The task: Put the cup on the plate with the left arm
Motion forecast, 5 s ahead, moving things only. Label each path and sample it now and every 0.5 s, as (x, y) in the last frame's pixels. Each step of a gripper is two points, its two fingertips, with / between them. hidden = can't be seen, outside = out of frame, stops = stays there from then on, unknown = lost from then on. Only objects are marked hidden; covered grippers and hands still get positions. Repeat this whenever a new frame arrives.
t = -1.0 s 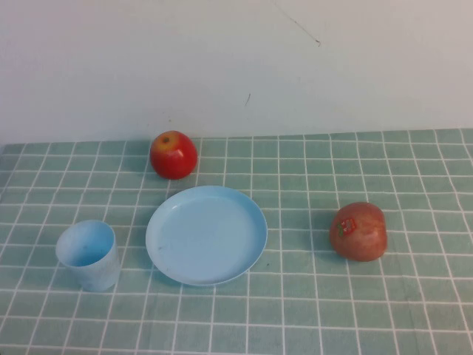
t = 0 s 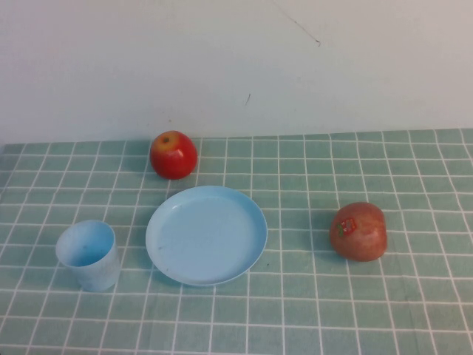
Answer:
light blue plastic cup: (88, 255) (88, 255) (88, 255) (88, 255) (88, 255) (88, 255) (88, 255) (91, 246) (120, 207) (187, 197) (189, 205)
robot's left gripper: outside outside outside outside outside outside/(13, 258) (37, 256)/(64, 250) (63, 262)/(68, 260) (99, 199)/(100, 198) (172, 197)/(173, 197) (167, 192)/(184, 193)

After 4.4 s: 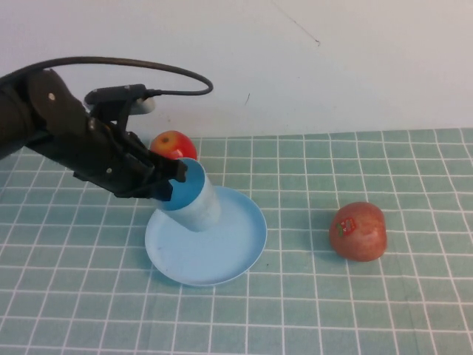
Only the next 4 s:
light blue plastic cup: (187, 195) (188, 203) (190, 212) (191, 218) stops
robot's left gripper: (167, 194)/(168, 194) (168, 200)/(185, 200) (147, 110)/(148, 110) (69, 168)/(69, 168) outside outside outside outside outside

